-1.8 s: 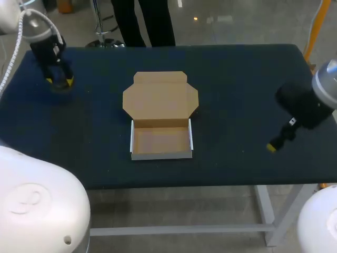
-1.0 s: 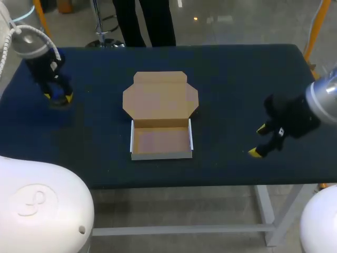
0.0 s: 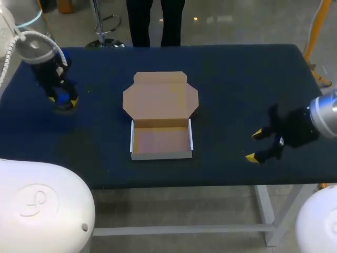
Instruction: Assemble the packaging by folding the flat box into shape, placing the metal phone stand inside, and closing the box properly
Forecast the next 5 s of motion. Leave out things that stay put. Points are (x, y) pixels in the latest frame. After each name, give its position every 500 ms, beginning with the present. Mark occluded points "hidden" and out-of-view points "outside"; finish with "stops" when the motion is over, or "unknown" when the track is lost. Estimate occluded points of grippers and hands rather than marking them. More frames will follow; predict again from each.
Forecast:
dark metal phone stand: (64, 103) (73, 106) (81, 108) (98, 114) (121, 123) (142, 130) (154, 135) (156, 137) (159, 139) stops
robot's left gripper: (65, 100) (69, 101) (79, 104) (99, 112) (120, 120) (143, 125) (157, 130) (160, 134) stops

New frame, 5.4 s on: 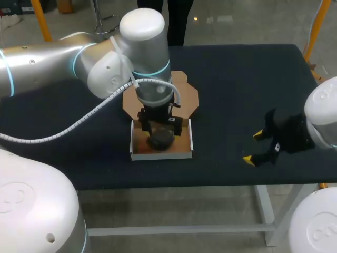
cardboard box with lid: (161, 115) (161, 115) (161, 115) (161, 115) (161, 116) (161, 118) (162, 124) stops
dark metal phone stand: (161, 138) (161, 138) (161, 138) (160, 140) (159, 141) (160, 142) (161, 148) stops
robot's left gripper: (162, 134) (161, 135) (162, 135) (158, 138) (161, 149) (162, 157) (164, 163) (165, 162) (167, 152) (150, 139) (135, 128)
robot's right gripper: (254, 147) (254, 147) (254, 147) (254, 147) (254, 147) (254, 147) (254, 147) (254, 147) (254, 147) (254, 147) (248, 139)

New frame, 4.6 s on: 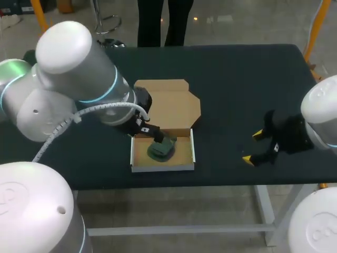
robot's left gripper: (146, 136) (133, 127) (127, 123) (127, 124) (118, 116) (112, 109) (115, 106) (123, 106) (133, 108) (136, 109) (138, 108)
robot's right gripper: (254, 147) (247, 136) (246, 126) (243, 114) (237, 111) (231, 106) (227, 104) (224, 102) (222, 100) (221, 99) (220, 99)

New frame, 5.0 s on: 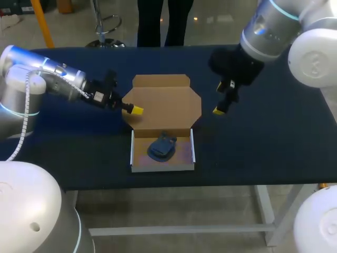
cardboard box with lid: (162, 123) (162, 123) (162, 123) (162, 123) (162, 124) (162, 124) (161, 124) (161, 127) (161, 130) stops
robot's left gripper: (138, 108) (140, 109) (140, 109) (140, 108) (140, 109) (140, 109) (140, 109) (138, 112) (138, 114) stops
robot's right gripper: (220, 99) (220, 99) (219, 99) (219, 100) (219, 100) (216, 97) (209, 90) (206, 86) (203, 84) (201, 83) (194, 77)

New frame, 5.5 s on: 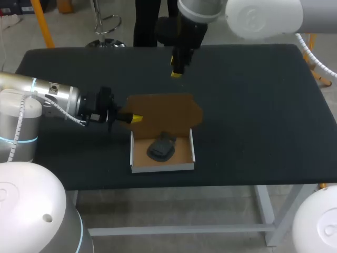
robot's right gripper: (176, 67) (167, 72) (163, 78) (160, 85) (160, 90) (161, 97) (160, 100) (160, 103) (158, 104) (157, 103) (160, 92)

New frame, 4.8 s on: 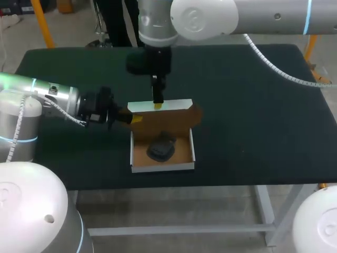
cardboard box with lid: (162, 135) (162, 135) (162, 135) (163, 138) (162, 142) (162, 144) (162, 147) (162, 150) (162, 152) stops
robot's left gripper: (138, 117) (138, 117) (138, 117) (139, 118) (139, 122) (138, 127) (138, 127) (138, 130) (138, 136) (139, 139) (139, 143)
robot's right gripper: (157, 98) (169, 84) (173, 84) (177, 87) (180, 89) (184, 96) (185, 97) (188, 102) (190, 106) (192, 105) (197, 119)

